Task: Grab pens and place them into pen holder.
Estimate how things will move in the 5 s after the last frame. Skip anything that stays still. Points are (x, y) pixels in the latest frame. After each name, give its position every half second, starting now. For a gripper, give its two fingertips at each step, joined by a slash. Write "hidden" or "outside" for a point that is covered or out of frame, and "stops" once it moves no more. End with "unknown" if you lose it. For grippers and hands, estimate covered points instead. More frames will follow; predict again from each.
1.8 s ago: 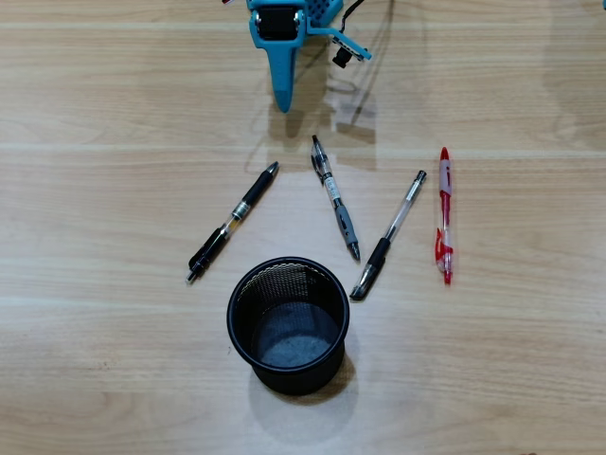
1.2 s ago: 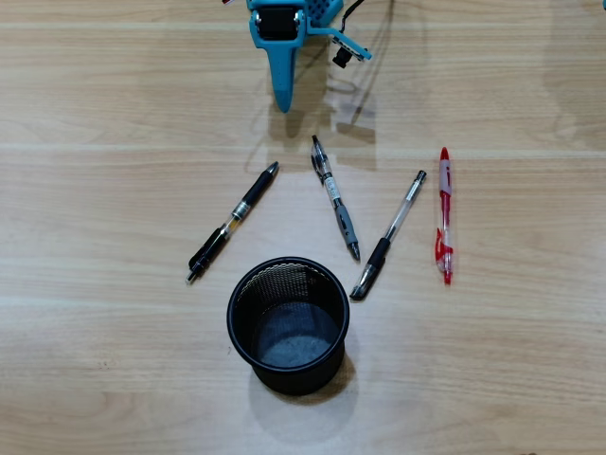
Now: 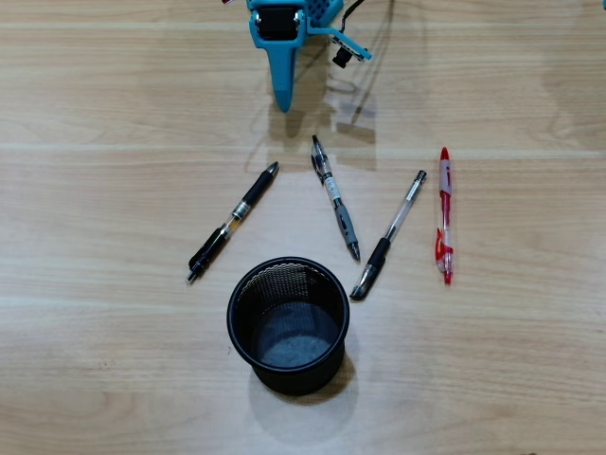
blue robot gripper: (284, 112)/(286, 110) (283, 86)/(287, 86) (282, 61)/(288, 63) (283, 40)/(292, 43) (283, 47)/(292, 49) (283, 75)/(293, 77) (276, 141)/(287, 144) (241, 191)/(263, 195) (228, 209)/(251, 215) (220, 220)/(241, 226) (217, 227)/(233, 234)

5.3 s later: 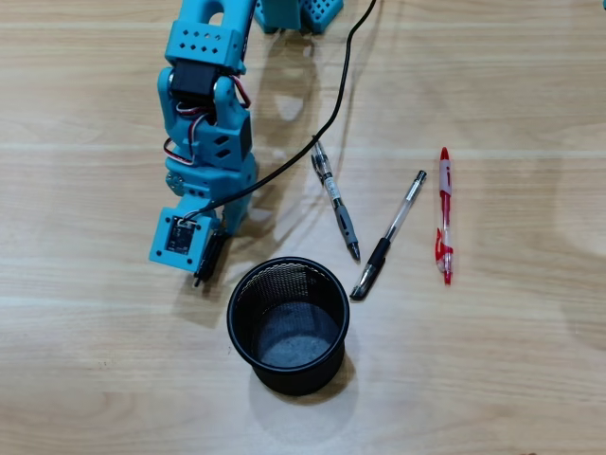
black retractable pen: (226, 224) (178, 189) (192, 121) (243, 107) (295, 121) (291, 223) (278, 300) (272, 328) stops
blue robot gripper: (218, 228)/(231, 235) (170, 193)/(187, 199) (182, 124)/(206, 131) (230, 118)/(259, 119) (284, 140)/(314, 136) (277, 229)/(307, 226) (258, 290)/(287, 288) (243, 304)/(276, 302) (260, 207)/(274, 209) (289, 158)/(299, 160) (328, 142)/(337, 143)

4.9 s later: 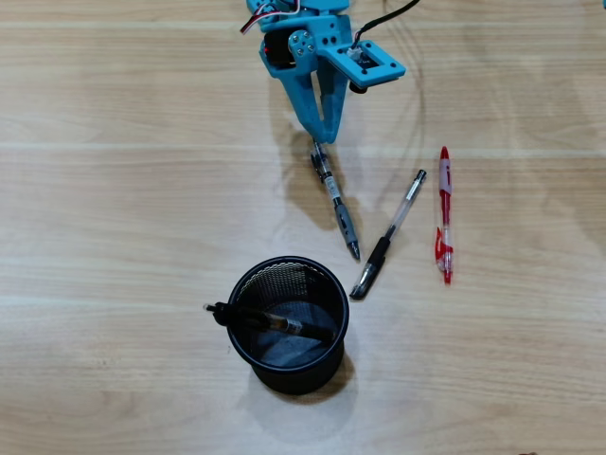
pen with grey grip: (336, 198) (336, 198) (336, 198) (336, 198) (336, 198) (336, 198) (336, 198) (332, 189) (324, 175) (317, 160) (301, 112)
blue robot gripper: (321, 142)/(330, 143) (356, 141)/(363, 140) (376, 173)/(384, 173) (344, 190)/(355, 188) (323, 195)/(341, 191) (313, 191)/(343, 187) (320, 201)/(349, 196) (321, 199)/(346, 193) (315, 186)/(337, 181) (309, 172)/(328, 168) (296, 131)/(316, 129)

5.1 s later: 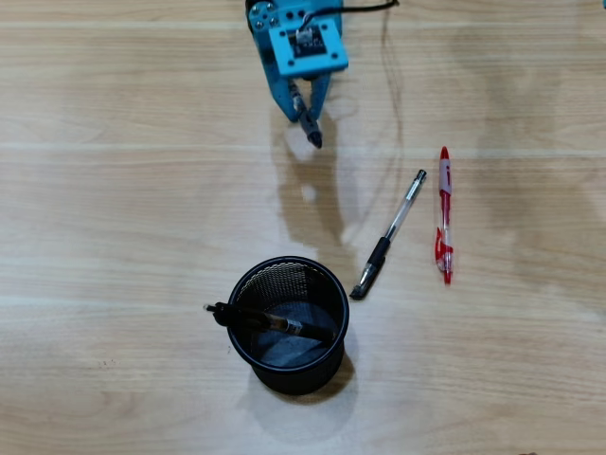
pen with grey grip: (297, 100) (308, 66) (305, 164) (303, 261) (291, 319) (274, 350) (266, 337) stops
blue robot gripper: (294, 121)/(313, 120) (297, 76)/(324, 75) (294, 169)/(320, 167) (291, 261)/(317, 260) (285, 304)/(314, 301) (276, 312)/(312, 308) (334, 200)/(347, 201) (370, 139)/(380, 140) (398, 136)/(407, 136) (420, 154)/(430, 153) (416, 189)/(427, 187)

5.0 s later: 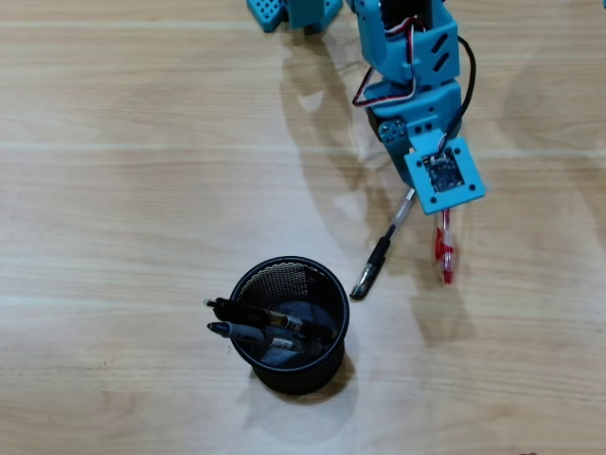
clear pen with black cap: (388, 236) (388, 236) (388, 236) (388, 236) (388, 236) (390, 233) (386, 218) (358, 130) (339, 68) (329, 34) (300, 144)
blue robot gripper: (416, 189)/(427, 187) (399, 202)/(419, 200) (385, 215)/(412, 215) (373, 229)/(406, 230) (372, 234)/(404, 235) (378, 234)/(401, 235) (379, 222)/(394, 222) (349, 135)/(367, 135) (329, 79)/(351, 78) (316, 55)/(344, 52) (287, 165)/(315, 164)

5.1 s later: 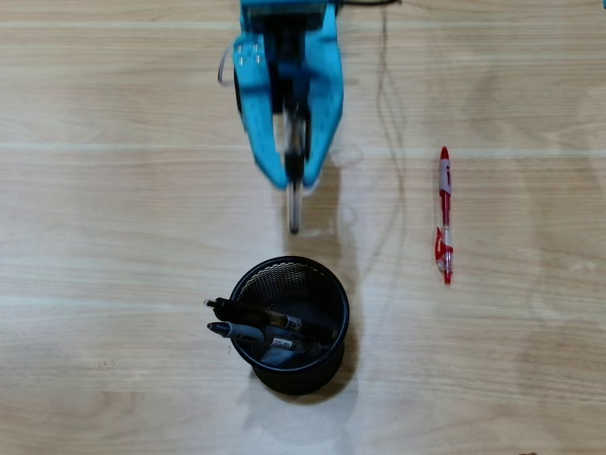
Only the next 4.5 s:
clear pen with black cap: (294, 166) (274, 307) (271, 324) (268, 341) stops
blue robot gripper: (281, 187)/(309, 186) (259, 309)/(285, 307) (270, 281)/(293, 280) (281, 254)/(301, 254) (317, 181)/(330, 183) (364, 137)/(375, 137) (440, 115)/(450, 112) (457, 124)/(468, 120) (447, 171)/(463, 168) (435, 193)/(459, 189)

